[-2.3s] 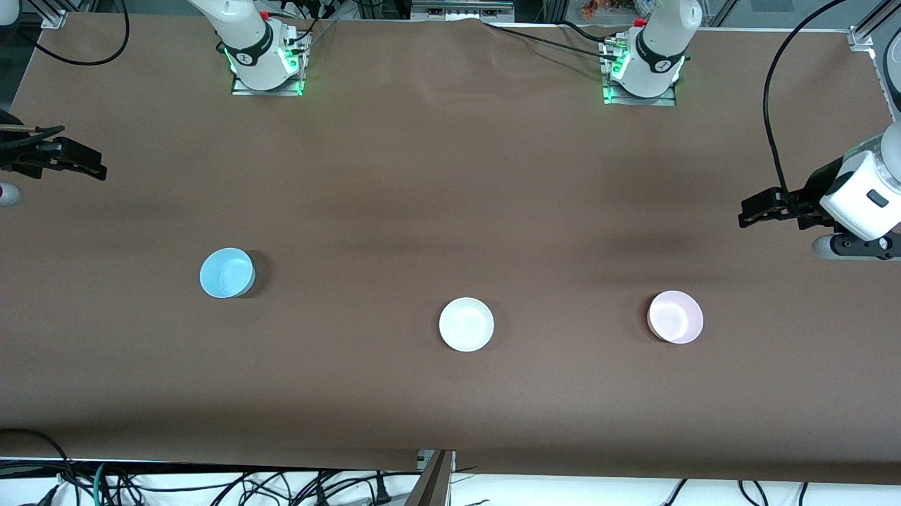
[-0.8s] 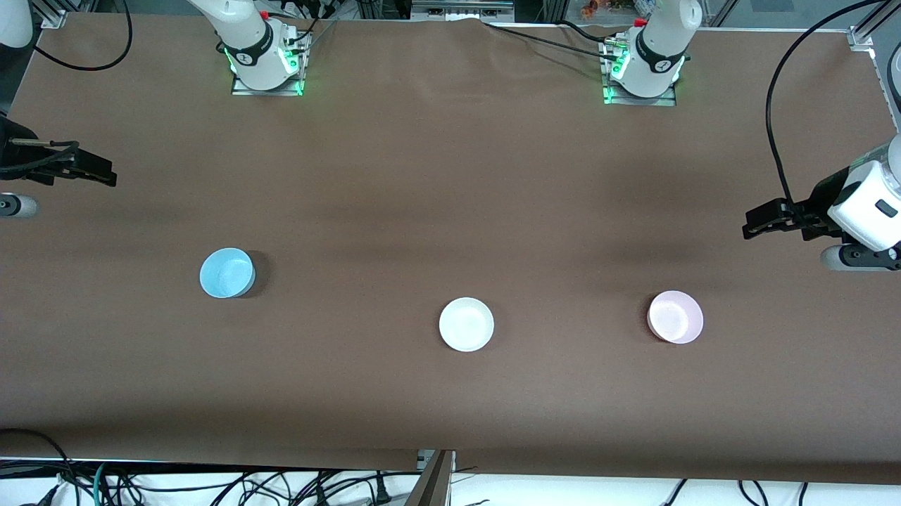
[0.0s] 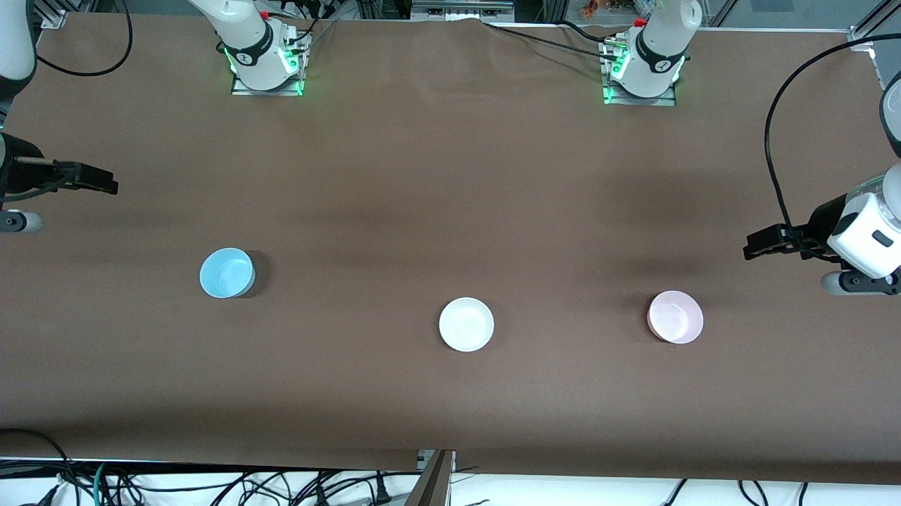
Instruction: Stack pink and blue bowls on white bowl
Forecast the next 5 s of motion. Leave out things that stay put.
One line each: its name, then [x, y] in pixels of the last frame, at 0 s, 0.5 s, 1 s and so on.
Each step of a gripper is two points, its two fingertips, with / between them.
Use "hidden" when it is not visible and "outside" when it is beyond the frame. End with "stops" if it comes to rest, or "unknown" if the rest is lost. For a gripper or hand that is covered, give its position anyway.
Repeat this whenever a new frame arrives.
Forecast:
blue bowl: [227, 273] [227, 273] [227, 273] [227, 273] [227, 273] [227, 273] [227, 273] [231, 273] [232, 271] [234, 271] [252, 273]
robot's left gripper: [747, 254]/[798, 253] [739, 273]/[790, 271] [725, 286]/[773, 285] [714, 305]/[759, 307] [700, 318]/[742, 322] [693, 320]/[731, 323] [687, 318]/[719, 319] [685, 317]/[710, 317] [687, 318]/[704, 318] [691, 320]/[704, 320] [694, 320]/[700, 320]
robot's right gripper: [58, 186]/[113, 189] [99, 239]/[146, 241] [149, 267]/[190, 268] [173, 271]/[209, 272] [182, 274]/[214, 275] [191, 275]/[219, 275] [195, 276]/[217, 276] [206, 275]/[211, 275] [209, 273]/[210, 273] [210, 273]/[211, 273] [225, 277]/[226, 277]

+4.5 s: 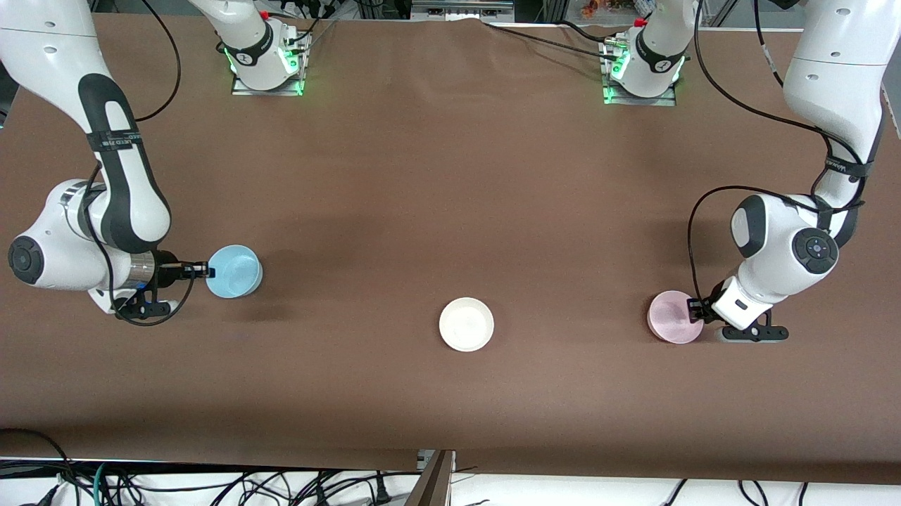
blue bowl: [234, 271] [253, 273] [278, 277] [292, 279] [305, 281] [314, 281] [321, 280] [326, 281] [335, 282] [343, 284] [346, 284]
pink bowl: [674, 318] [672, 318] [672, 318] [630, 315] [586, 311] [523, 303] [487, 304] [476, 310] [472, 319] stops
robot's left gripper: [691, 320]/[704, 320] [695, 319]/[699, 319] [696, 320]/[697, 320] [685, 321]/[686, 321] [620, 309]/[620, 309] [541, 291]/[542, 291] [503, 290]/[503, 289] [490, 297]/[491, 297] [491, 306]/[491, 305] stops
robot's right gripper: [210, 273]/[211, 273] [227, 277]/[228, 277] [253, 282]/[254, 282] [266, 284]/[267, 284] [280, 286]/[281, 286] [288, 285]/[289, 285] [297, 283]/[298, 283] [302, 284]/[303, 284] [304, 284]/[306, 284] [319, 285]/[319, 285] [321, 284]/[322, 284]

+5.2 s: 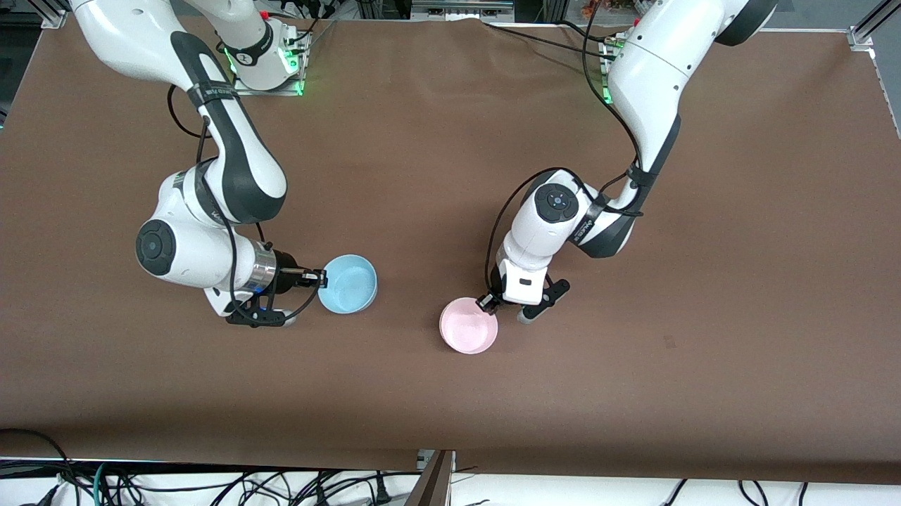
blue bowl: [348, 284] [355, 284] [367, 286] [407, 294] [451, 304] [461, 308] [466, 312] [465, 315] stops
robot's left gripper: [487, 311]/[488, 311] [485, 308]/[486, 308] [480, 315]/[491, 307] [496, 318]/[514, 304] [559, 304]/[583, 290] [699, 278]/[731, 270] [754, 273]/[789, 269] [747, 285]/[783, 282] [737, 278]/[774, 275] stops
robot's right gripper: [322, 284]/[323, 284] [328, 282]/[329, 282] [342, 283]/[342, 283] [383, 289]/[384, 290] [431, 300]/[432, 300] [447, 303]/[447, 304] [442, 306]/[443, 307] stops

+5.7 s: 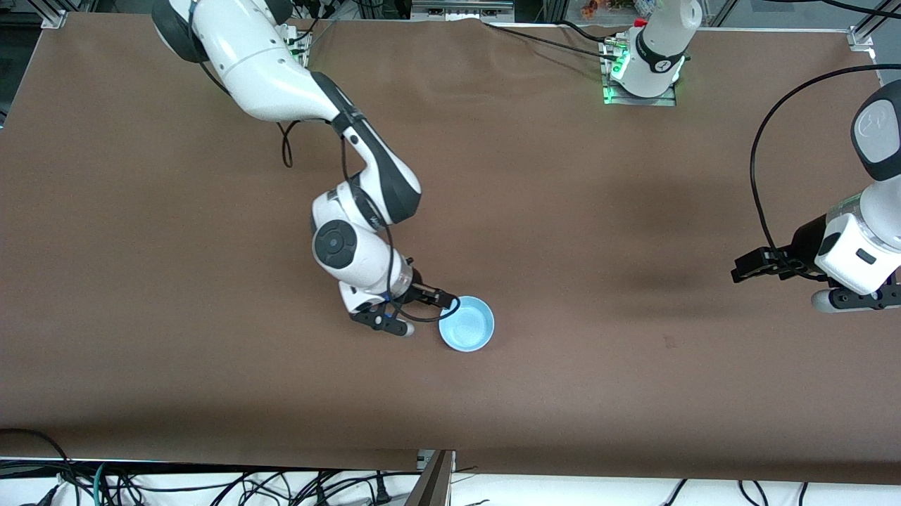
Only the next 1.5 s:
robot's right gripper: [407, 295]/[442, 305] [272, 276]/[317, 266] [133, 220]/[188, 214] [50, 170]/[113, 168]

